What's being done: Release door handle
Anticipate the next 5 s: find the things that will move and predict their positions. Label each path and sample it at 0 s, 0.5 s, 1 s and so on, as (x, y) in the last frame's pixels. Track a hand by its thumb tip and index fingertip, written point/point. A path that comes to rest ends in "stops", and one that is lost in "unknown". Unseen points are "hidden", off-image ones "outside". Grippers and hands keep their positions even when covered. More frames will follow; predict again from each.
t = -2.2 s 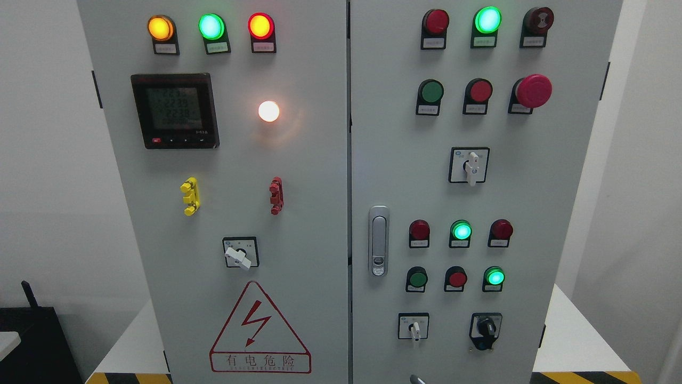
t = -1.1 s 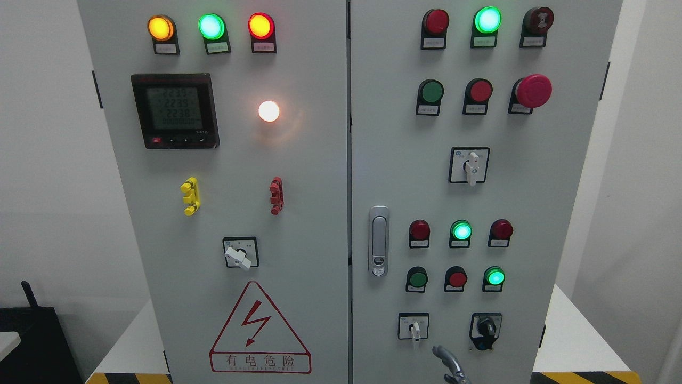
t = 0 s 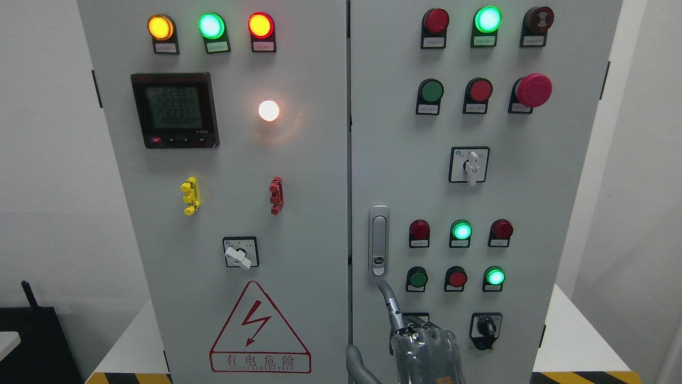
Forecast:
grey five-fingered robot hand: (351, 347)/(379, 281) (345, 332)/(374, 271) (349, 329)/(376, 270) (352, 326)/(379, 269) (355, 324)/(381, 268) (357, 324)/(381, 268) (355, 328)/(380, 270) (355, 331)/(379, 272) (358, 327)/(381, 268) (362, 321)/(383, 273) (366, 316)/(385, 290)

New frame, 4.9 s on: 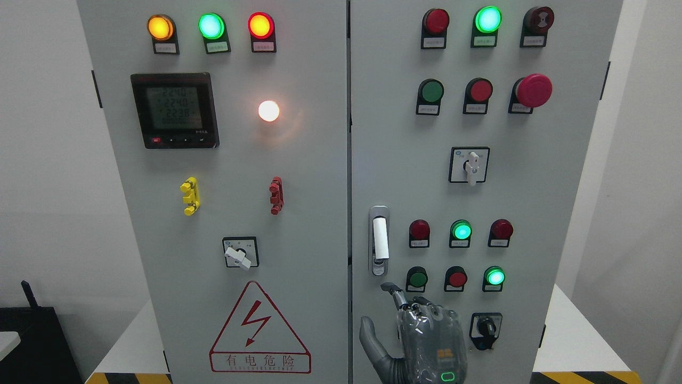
grey five-fingered robot hand: (365, 318)/(384, 286) (370, 306)/(392, 307) (369, 288)/(400, 310) (369, 277)/(401, 300) (368, 267)/(401, 291) (366, 263)/(400, 287) (364, 260)/(400, 284) (365, 259)/(400, 282) (367, 257)/(402, 282) (369, 255)/(405, 282) (372, 254)/(408, 282)

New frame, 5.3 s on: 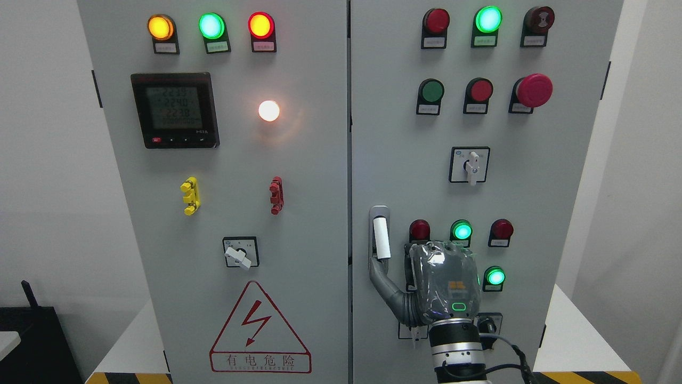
silver door handle lever: (382, 238) (383, 237) (386, 237) (388, 236) (390, 235) (391, 234) (391, 234) (392, 233) stops
grey five-fingered robot hand: (373, 253)/(410, 283) (376, 252)/(413, 282) (380, 252)/(418, 281) (384, 251)/(422, 279) (389, 250)/(425, 276) (392, 250)/(428, 274) (395, 249)/(430, 273) (397, 247)/(432, 270) (399, 245)/(435, 268) (402, 242)/(437, 264) (403, 240)/(438, 262)

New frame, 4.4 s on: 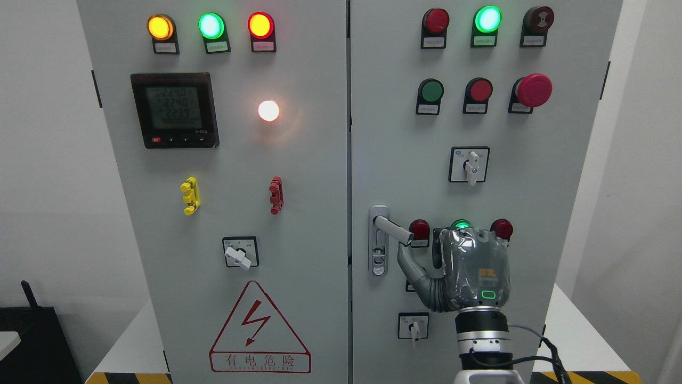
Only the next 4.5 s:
grey five-fingered robot hand: (402, 242)/(437, 265) (403, 240)/(438, 263) (404, 239)/(439, 262) (405, 240)/(439, 263) (400, 253)/(435, 276) (399, 268)/(432, 284) (416, 281)/(439, 263) (433, 295)/(447, 241) (444, 304)/(457, 239) (452, 313)/(468, 242)

